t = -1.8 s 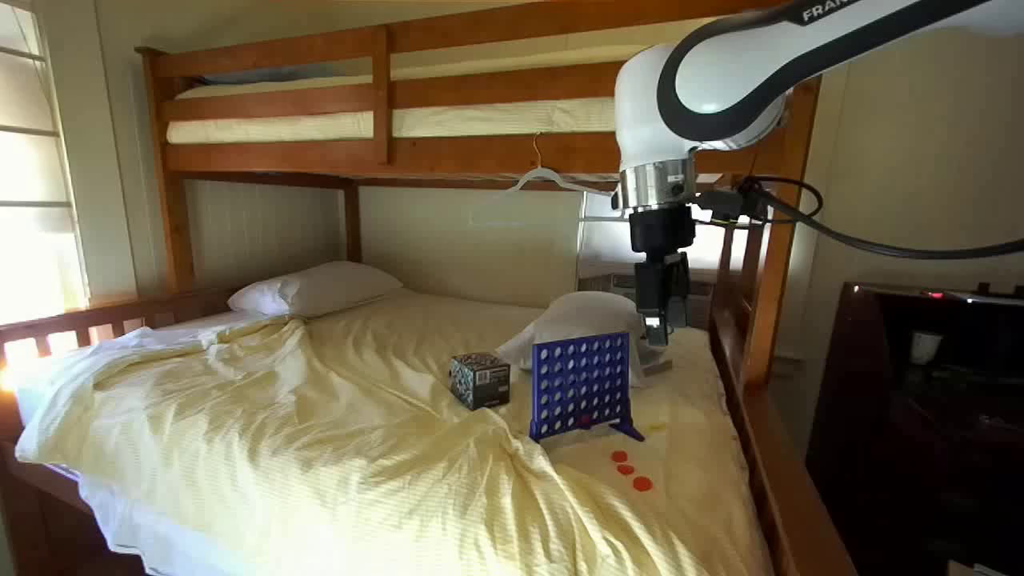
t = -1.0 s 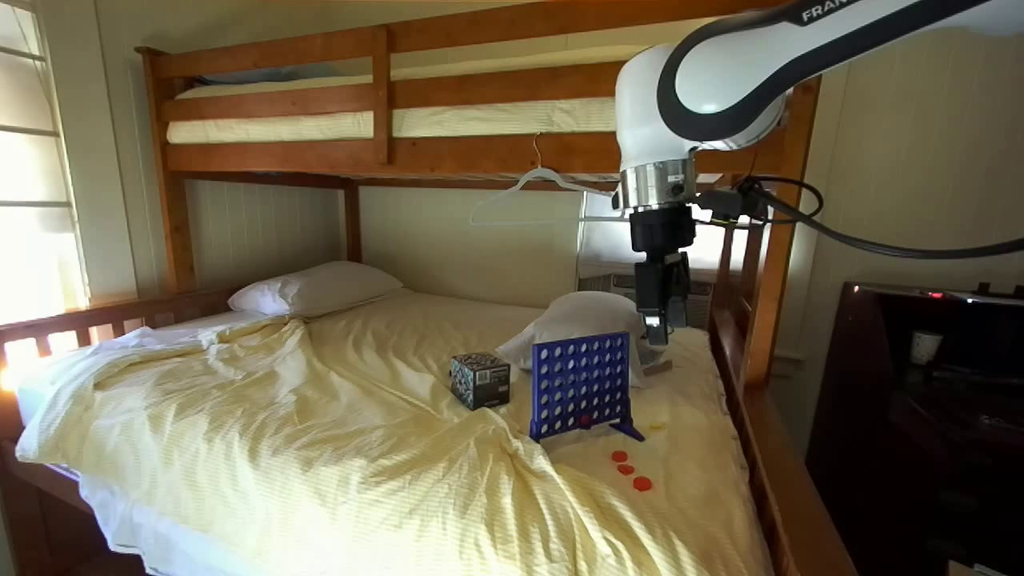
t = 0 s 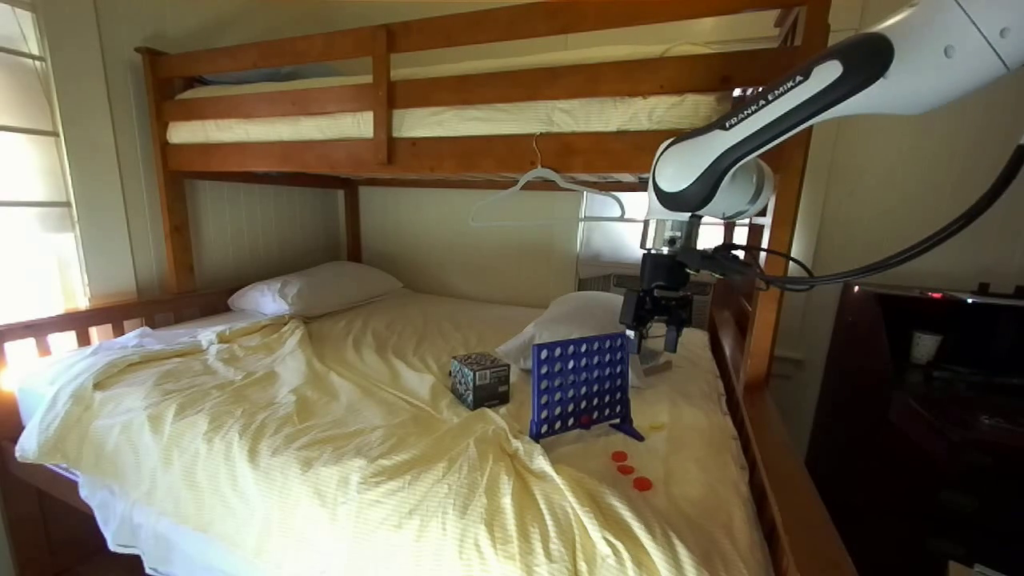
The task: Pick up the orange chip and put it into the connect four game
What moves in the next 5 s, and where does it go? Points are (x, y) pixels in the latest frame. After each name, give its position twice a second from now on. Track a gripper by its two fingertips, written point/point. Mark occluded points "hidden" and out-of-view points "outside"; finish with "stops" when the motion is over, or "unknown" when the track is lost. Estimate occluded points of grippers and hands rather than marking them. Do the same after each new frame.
gripper: (670, 351)/(636, 353) (670, 353)/(637, 355) (662, 370)/(627, 371) (648, 390)/(614, 394) (650, 417)/(618, 426) (651, 432)/(620, 443) (646, 445)/(616, 457) (641, 453)/(612, 465) (636, 463)/(616, 471) (635, 459)/(611, 469) (627, 463)/(615, 468)

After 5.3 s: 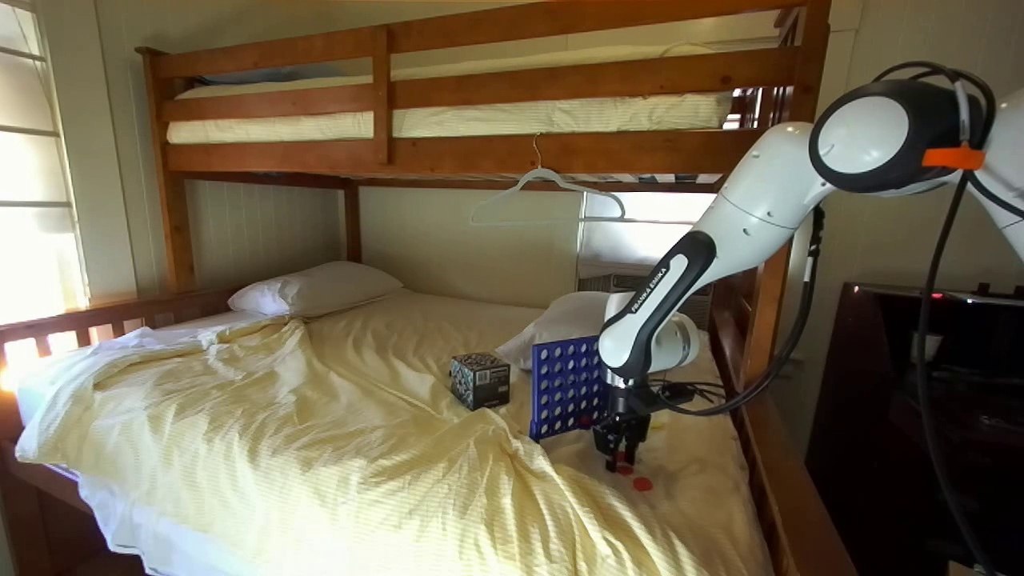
orange chip: (626, 469) (626, 469) (626, 470) (624, 453) (635, 418) (643, 369) (638, 335) (627, 320) (627, 314) (621, 311) (614, 312)
gripper: (630, 463)/(613, 470) (632, 463)/(613, 471) (628, 467)/(617, 472) (624, 452)/(613, 456) (636, 417)/(625, 420) (650, 367)/(638, 368) (639, 321)/(627, 320) (628, 312)/(615, 311) (629, 310)/(617, 309) (626, 307)/(614, 306) (616, 307)/(604, 306)

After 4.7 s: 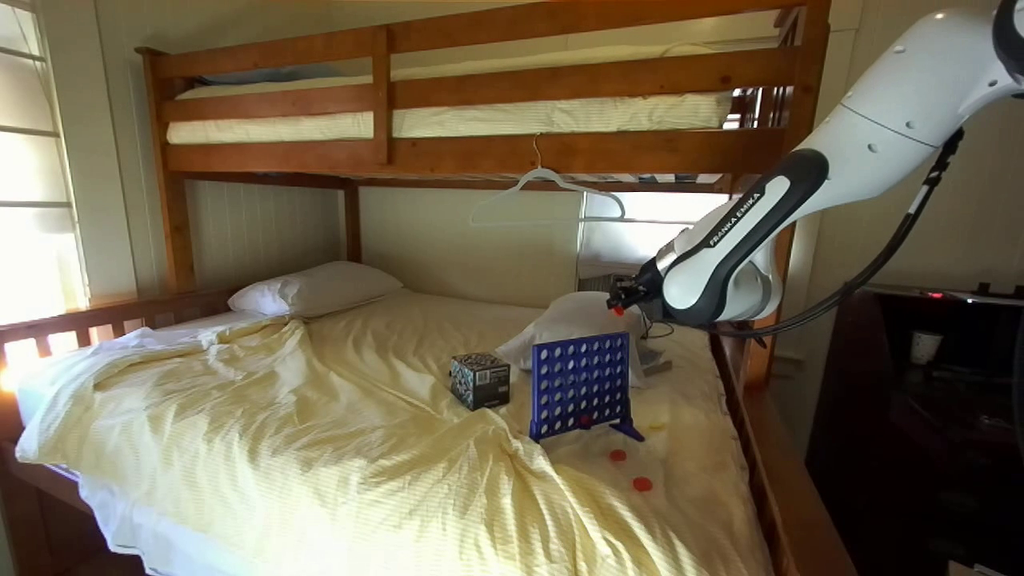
orange chip: (618, 310) (612, 313) (607, 315) (605, 319) (604, 323) (602, 326) (600, 328) stops
gripper: (621, 306)/(609, 305) (614, 308)/(602, 307) (610, 310)/(599, 310) (608, 315)/(596, 315) (605, 318)/(593, 318) (604, 320)/(592, 320) (602, 322)/(591, 322) stops

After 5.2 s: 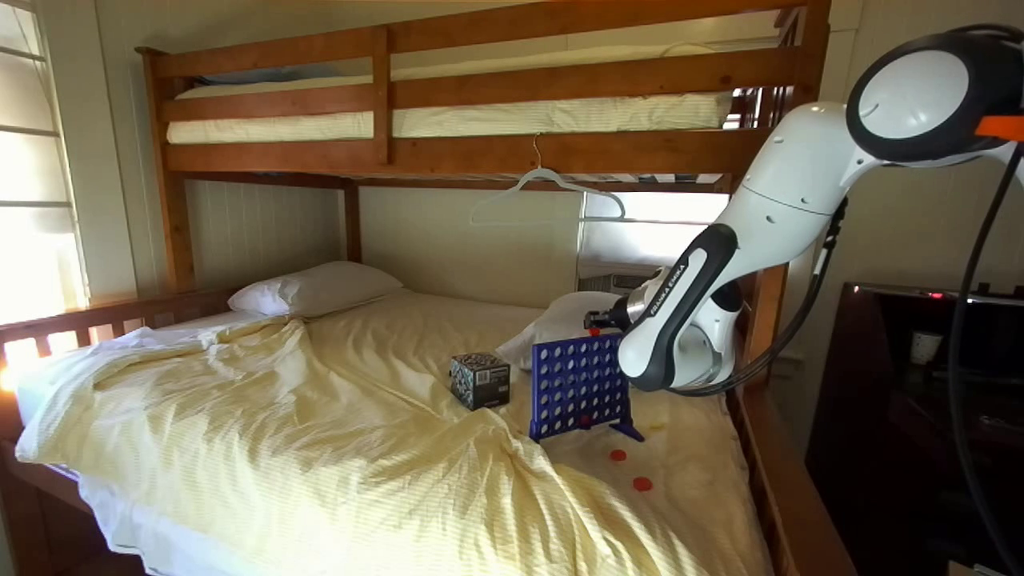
orange chip: (594, 331) (594, 333) (594, 333) (594, 336) (594, 338) (595, 356) (597, 419) stops
gripper: (598, 325)/(585, 325) (598, 326)/(585, 326) (598, 326)/(586, 326) (596, 329)/(584, 330) (596, 329)/(584, 330) (602, 332)/(576, 334) (606, 333)/(573, 335) (608, 326)/(575, 328) (614, 310)/(581, 310) (631, 314)/(598, 317) (662, 321)/(630, 327)

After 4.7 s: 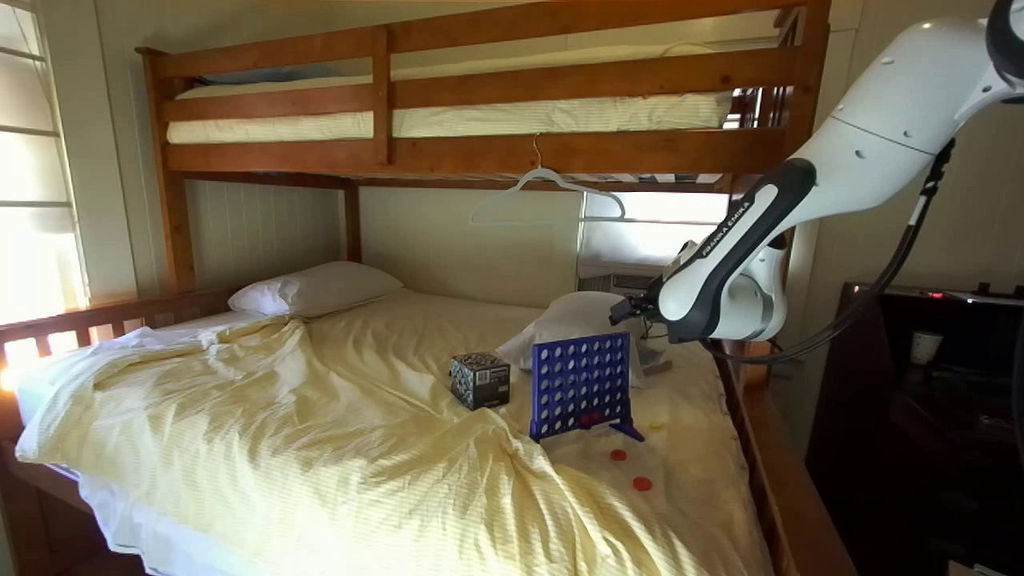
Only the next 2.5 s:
gripper: (643, 316)/(611, 321) (678, 332)/(646, 340) (689, 360)/(659, 369) (691, 379)/(661, 387) (685, 367)/(653, 375) (682, 344)/(649, 355)

